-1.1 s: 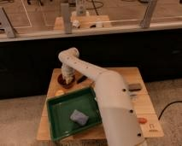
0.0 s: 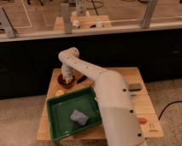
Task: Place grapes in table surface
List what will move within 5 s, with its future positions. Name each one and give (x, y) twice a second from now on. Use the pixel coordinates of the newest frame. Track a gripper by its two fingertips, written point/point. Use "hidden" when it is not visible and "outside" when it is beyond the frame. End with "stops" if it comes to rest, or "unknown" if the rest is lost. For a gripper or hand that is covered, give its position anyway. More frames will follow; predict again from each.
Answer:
bunch of dark red grapes: (66, 81) (66, 81) (66, 81) (66, 81) (66, 81) (66, 80) (67, 79) (70, 75) (77, 71) (87, 71) (96, 68)
robot's right gripper: (65, 82)/(65, 81) (65, 82)/(65, 81) (66, 81)/(65, 80) (66, 81)/(65, 80) (65, 80)/(64, 79) (64, 78)/(63, 77) (65, 74)/(64, 74) (68, 71)/(67, 70) (76, 67)/(75, 66) (85, 67)/(85, 66) (96, 61)/(96, 60)

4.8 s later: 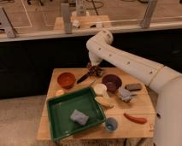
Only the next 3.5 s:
bunch of dark red grapes: (93, 69) (101, 65) (101, 64) (106, 63) (118, 62) (128, 63) (129, 67) (129, 68)
robot's right gripper: (92, 64)/(91, 63) (99, 60)/(99, 59) (99, 60)/(99, 59) (103, 58)/(103, 57) (118, 56)/(118, 55) (131, 59)/(131, 58) (130, 65)/(131, 59) (130, 72)/(132, 57)

